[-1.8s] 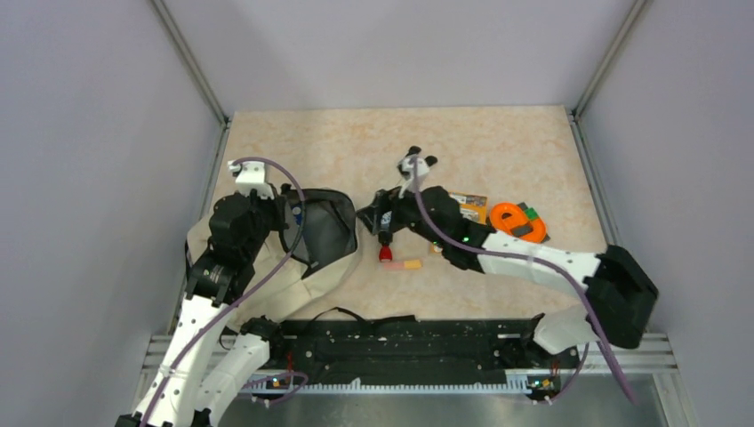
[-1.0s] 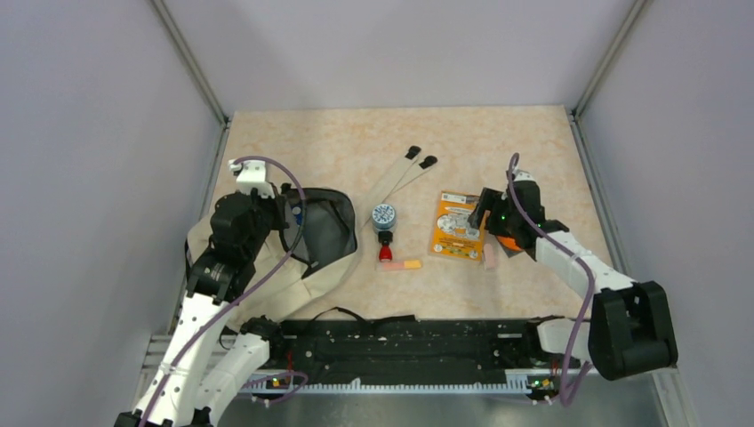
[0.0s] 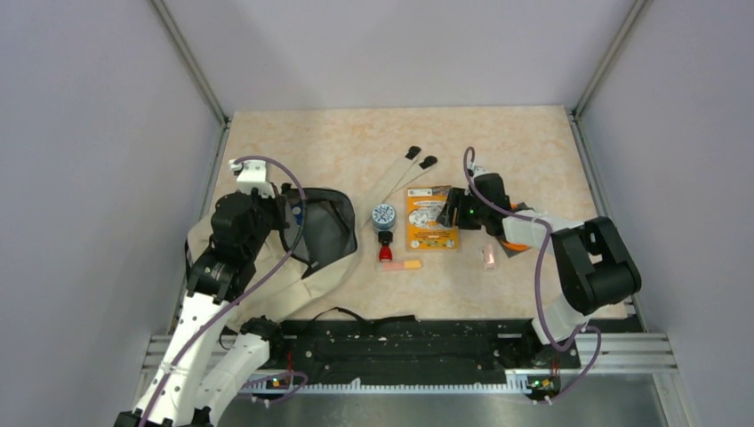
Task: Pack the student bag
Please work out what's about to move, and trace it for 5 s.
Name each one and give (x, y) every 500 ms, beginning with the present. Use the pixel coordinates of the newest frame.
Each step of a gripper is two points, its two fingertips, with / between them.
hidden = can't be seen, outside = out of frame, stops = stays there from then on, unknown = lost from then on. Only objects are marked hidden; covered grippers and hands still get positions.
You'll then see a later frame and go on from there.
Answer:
orange book: (431, 219) (419, 216) (408, 214) (405, 216) (405, 215) (411, 211) (429, 174) (410, 188) (401, 192) (392, 203) (403, 204)
round blue patterned tub: (384, 216) (378, 216) (371, 217) (368, 218) (368, 218) (369, 218) (370, 219) (370, 219) (370, 219) hidden hidden
red and black stamp: (385, 247) (380, 247) (373, 247) (366, 249) stops
robot's left gripper: (284, 196)/(284, 196) (284, 196)/(284, 196) (284, 196)/(284, 196) (283, 196)/(283, 196) (283, 196)/(283, 196) (282, 196)/(287, 196) (290, 184)/(323, 189) (374, 192)/(392, 206) (378, 191)/(394, 203) (383, 206)/(386, 209) (382, 216)/(384, 221)
robot's right gripper: (438, 219)/(454, 221) (425, 212)/(438, 215) (419, 206)/(428, 210) (417, 212)/(424, 216) (414, 214)/(418, 216) (418, 210)/(418, 210) (438, 177)/(439, 176) (419, 193)/(420, 192) (415, 198)/(415, 197) (412, 199)/(424, 184) (398, 214)/(402, 196)

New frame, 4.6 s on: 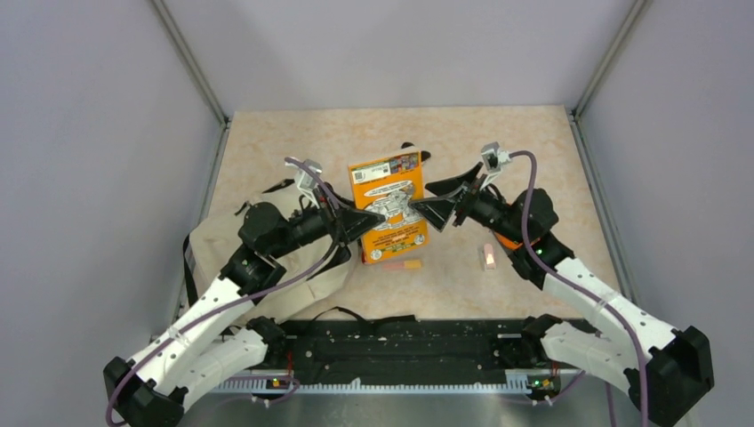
orange book: (389, 206) (408, 204) (427, 201) (434, 200) (421, 203) (409, 206) (341, 201) (330, 221) (321, 241) (302, 250) (291, 251)
robot's left gripper: (381, 211)/(384, 214) (382, 216)/(384, 221) (346, 200)/(364, 206) (326, 207)/(356, 209) (320, 213)/(332, 214) (314, 206)/(314, 206) (297, 207)/(297, 207) (297, 207)/(297, 207) (303, 212)/(303, 212) (311, 216)/(311, 216) (311, 216)/(311, 216)
robot's right gripper: (410, 200)/(425, 184) (397, 214)/(398, 206) (419, 197)/(423, 195) (446, 200)/(451, 199) (442, 203)/(447, 202) (415, 207)/(419, 206) (344, 204)/(347, 203) (332, 222)/(335, 222) (315, 242)/(319, 241) (288, 238)/(292, 238) (279, 241)/(283, 240)

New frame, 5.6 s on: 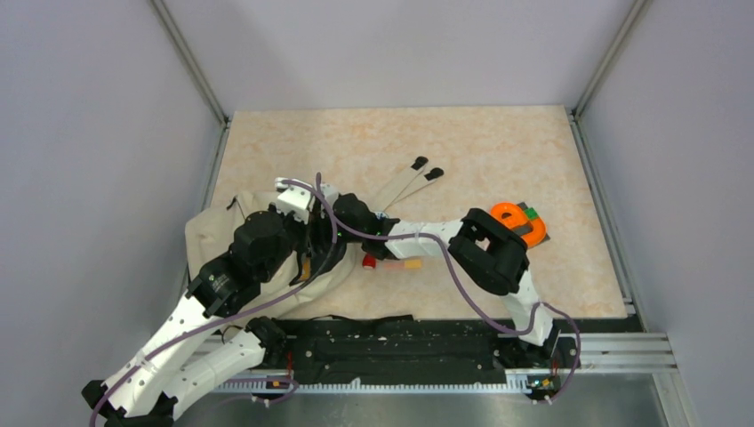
cream backpack: (270, 254) (271, 254) (271, 254) (272, 254) (273, 255) (273, 255) (273, 255) (293, 244) (306, 236) stops
round blue patterned tub: (377, 225) hidden hidden hidden (378, 228) (378, 228) (378, 228) (394, 235) (408, 246) (415, 257) (417, 256)
red and black stamp: (370, 254) (370, 254) (370, 254) (370, 254) (370, 254) (370, 254) (370, 254) (379, 258) (387, 264) (391, 272) (391, 272)
pink and orange highlighter: (399, 264) (399, 264) (399, 264) (399, 264) (399, 264) (399, 264) (399, 264) (406, 265) (413, 269) (418, 278) (418, 278)
robot's left gripper: (311, 216)/(311, 216) (311, 216)/(311, 216) (311, 215)/(311, 215) (309, 207)/(329, 215) (292, 204)/(326, 209) (253, 230)/(286, 221) (263, 237)/(275, 233) (288, 224)/(288, 224) (311, 197)/(312, 196) (312, 183)/(343, 186) (337, 198)/(371, 204)
robot's right gripper: (292, 250)/(306, 242) (295, 248)/(303, 242) (281, 248)/(286, 243) (315, 245)/(326, 236) (347, 211)/(363, 200) (334, 218)/(349, 207) (334, 220)/(334, 220) (359, 216)/(359, 216) (372, 222)/(373, 222) (347, 249)/(358, 241) (386, 214)/(411, 198)

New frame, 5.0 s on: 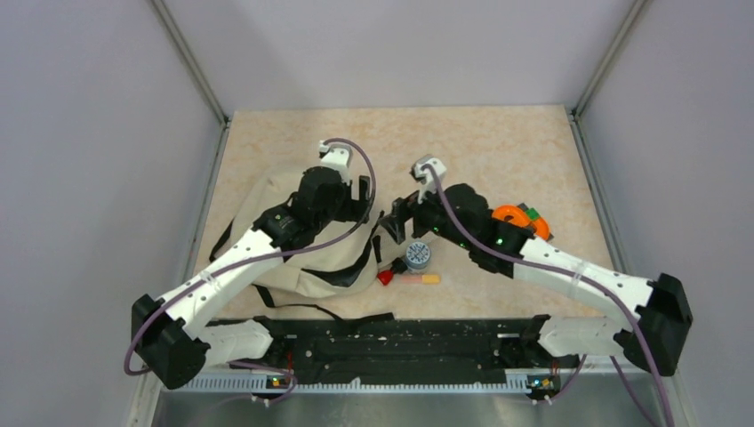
robot's left gripper: (336, 197)/(369, 203) (348, 208)/(382, 216) (358, 216)/(372, 220) (343, 225)/(343, 225) (326, 239)/(326, 239) (318, 246)/(318, 246) (308, 250)/(308, 250) (301, 242)/(301, 242) stops
robot's right gripper: (381, 219)/(405, 202) (404, 213)/(430, 202) (399, 213)/(424, 204) (392, 208)/(416, 204) (364, 198)/(384, 197) (349, 195)/(365, 191) (349, 211)/(364, 205) (347, 210)/(359, 206) (353, 217)/(362, 210) (346, 219)/(353, 213) (346, 216)/(356, 208)

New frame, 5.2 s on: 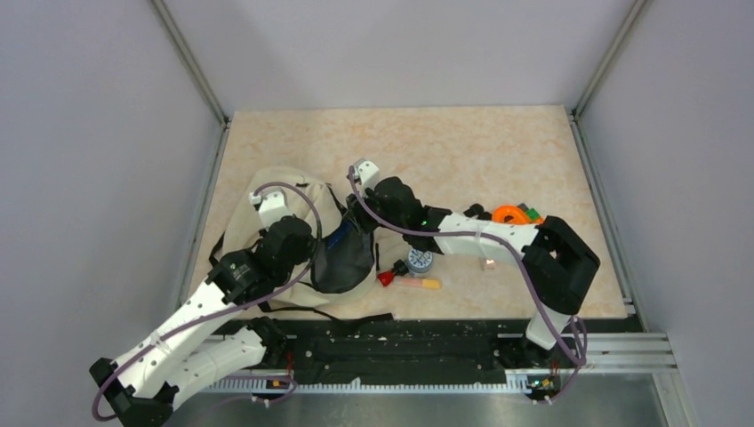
robot's left gripper: (302, 239)/(302, 239) (304, 239)/(304, 239) (304, 239)/(304, 239) (302, 239)/(321, 235) (296, 210)/(326, 206) (310, 190)/(341, 188) (295, 188)/(325, 186) (313, 184)/(321, 183) (317, 183)/(317, 183) (315, 181)/(316, 181) (304, 179)/(328, 177)
robot's right gripper: (344, 217)/(352, 210) (352, 230)/(359, 224) (348, 220)/(355, 214) (356, 208)/(356, 208) (365, 203)/(365, 203) (367, 207)/(367, 207) (364, 208)/(364, 208) (369, 208)/(369, 208) (380, 218)/(380, 217) (379, 235)/(379, 234) (379, 238)/(379, 238)

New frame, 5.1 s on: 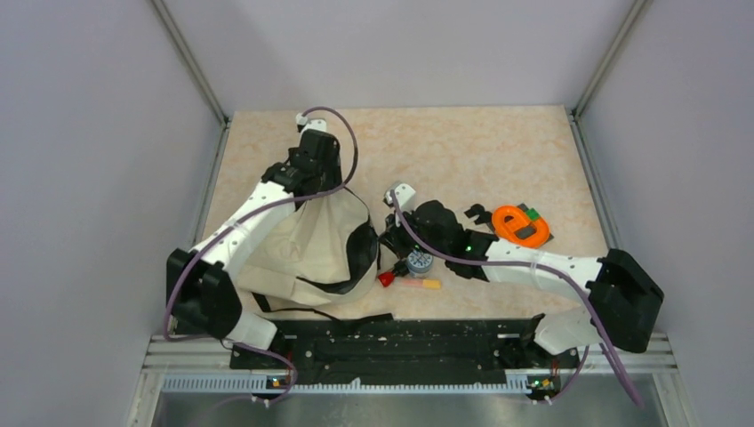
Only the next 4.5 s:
robot's left gripper: (309, 181)/(333, 179) (342, 204)/(368, 202) (351, 212)/(377, 213) (367, 215)/(367, 215) (362, 198)/(362, 198) (355, 178)/(355, 178) (334, 155)/(348, 152) (335, 197)/(360, 197) (351, 226)/(373, 227) (372, 219)/(372, 219)
robot's right gripper: (378, 238)/(378, 238) (374, 238)/(374, 238) (374, 238)/(374, 238) (380, 230)/(380, 230) (368, 239)/(368, 239) (361, 253)/(362, 253) (359, 258)/(359, 257) (363, 255)/(363, 255) (372, 255)/(372, 255) (373, 254)/(373, 254)

